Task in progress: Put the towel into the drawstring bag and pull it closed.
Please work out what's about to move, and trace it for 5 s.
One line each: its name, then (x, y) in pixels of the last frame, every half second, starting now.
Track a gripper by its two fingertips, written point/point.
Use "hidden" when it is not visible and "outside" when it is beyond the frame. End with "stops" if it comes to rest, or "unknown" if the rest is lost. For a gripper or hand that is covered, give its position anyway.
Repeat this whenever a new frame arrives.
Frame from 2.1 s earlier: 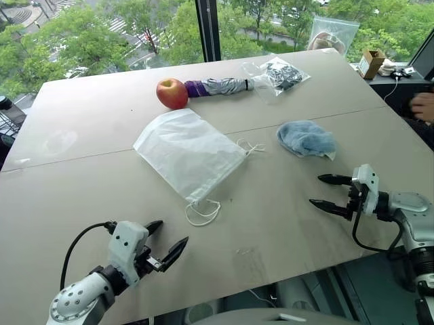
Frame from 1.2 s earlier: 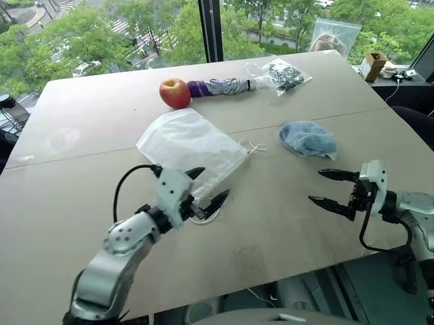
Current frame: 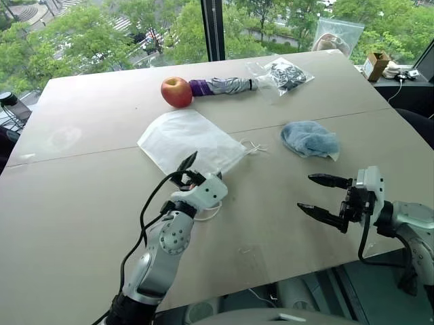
white drawstring bag: (191, 150) (186, 146) (184, 143) (183, 140) (182, 138) (189, 137) (202, 138) (212, 134) (202, 118) (162, 132) (171, 152)
blue towel: (307, 139) (307, 139) (307, 139) (311, 134) (317, 129) (303, 141) (255, 175) (234, 173) (256, 158) (237, 141) (227, 152)
left gripper: (197, 151)/(220, 172) (195, 161)/(204, 171) (192, 155)/(195, 159) (184, 145)/(188, 148) (180, 138)/(184, 141) (187, 135)/(191, 138) (200, 136)/(203, 138) (216, 139)/(218, 141) (229, 150)/(232, 152) (225, 151)/(228, 154) (230, 151)/(232, 153)
right gripper: (308, 176)/(297, 204) (309, 173)/(296, 200) (320, 143)/(300, 164) (318, 130)/(302, 147) (320, 125)/(311, 135) (306, 142)/(303, 145) (261, 179)/(258, 183) (230, 171)/(228, 173) (252, 150)/(250, 152) (231, 138)/(229, 143) (225, 158)/(223, 162)

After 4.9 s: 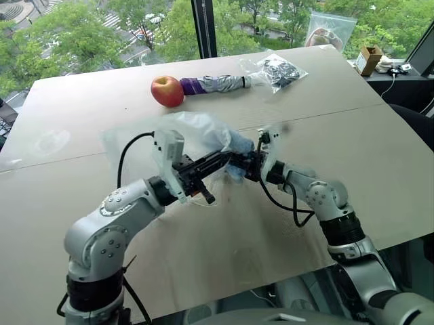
white drawstring bag: (171, 150) (170, 156) (179, 140) (176, 143) (176, 143) (191, 161) (201, 167) (196, 162) (195, 155) (221, 140) (229, 142)
blue towel: (229, 150) (220, 160) (234, 131) (235, 136) (221, 139) (228, 159) (243, 162) (233, 148) (219, 138) (234, 137) (244, 144)
left gripper: (229, 152)/(231, 154) (232, 146)/(235, 148) (240, 159)/(243, 161) (238, 148)/(240, 151) (244, 149)/(245, 152) (237, 148)/(239, 150) (236, 144)/(238, 147) (242, 153)/(244, 155) (250, 159)/(251, 162) (242, 145)/(244, 148) (231, 125)/(233, 128)
right gripper: (227, 155)/(224, 159) (218, 169)/(216, 173) (232, 135)/(230, 140) (229, 138)/(227, 142) (218, 140)/(216, 144) (224, 142)/(222, 146) (237, 152)/(235, 156) (236, 144)/(235, 148) (225, 145)/(223, 149) (236, 144)/(234, 148) (252, 159)/(246, 166)

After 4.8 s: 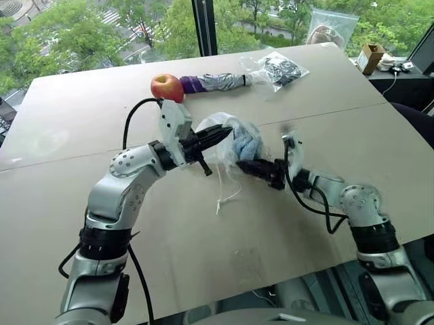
white drawstring bag: (227, 142) (231, 141) (230, 136) (236, 124) (244, 107) (251, 99) (253, 100) (253, 100) (255, 112) (237, 132) (219, 151)
blue towel: (243, 144) (246, 145) (246, 142) (248, 129) (252, 109) (257, 104) (260, 110) (260, 110) (264, 120) (243, 133) (221, 146)
left gripper: (231, 126)/(233, 129) (233, 124)/(235, 127) (235, 126)/(237, 128) (232, 114)/(234, 117) (224, 84)/(227, 87) (218, 77)/(229, 85) (211, 105)/(226, 116) (208, 119)/(217, 126) (192, 112)/(195, 115) (120, 102)/(124, 104) (49, 92)/(54, 93)
right gripper: (238, 161)/(236, 164) (273, 157)/(260, 168) (281, 133)/(275, 140) (295, 83)/(292, 87) (308, 48)/(304, 52) (310, 32)/(305, 36) (302, 38)/(298, 41) (304, 39)/(299, 42) (315, 58)/(311, 62) (369, 49)/(365, 52) (424, 39)/(419, 42)

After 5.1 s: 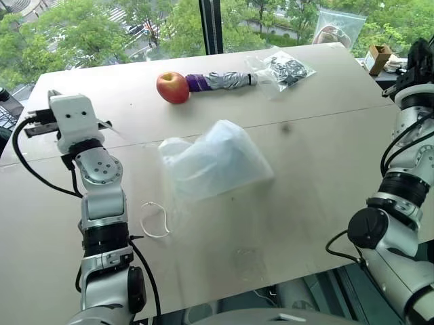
white drawstring bag: (214, 162) (214, 161) (211, 158) (218, 150) (216, 150) (220, 148) (226, 135) (222, 127) (220, 128) (221, 126) (222, 119)
blue towel: (226, 153) (229, 154) (220, 152) (221, 149) (219, 150) (224, 148) (231, 137) (227, 131) (224, 132) (225, 129) (227, 122)
left gripper: (50, 91)/(54, 92) (124, 100)/(129, 101) (155, 137)/(158, 139) (187, 147)/(189, 150) (187, 148)/(189, 150) (177, 144)/(180, 146) (149, 129)/(153, 131) (121, 122)/(125, 123) (123, 121)/(127, 123) (117, 120)/(121, 121) (96, 118)/(101, 119)
right gripper: (422, 38)/(417, 41) (259, 160)/(256, 165) (241, 175)/(238, 179) (266, 158)/(257, 165) (251, 182)/(242, 195) (261, 165)/(259, 168) (294, 133)/(291, 136) (340, 97)/(336, 100) (287, 132)/(277, 142) (274, 135)/(261, 145) (309, 115)/(299, 121)

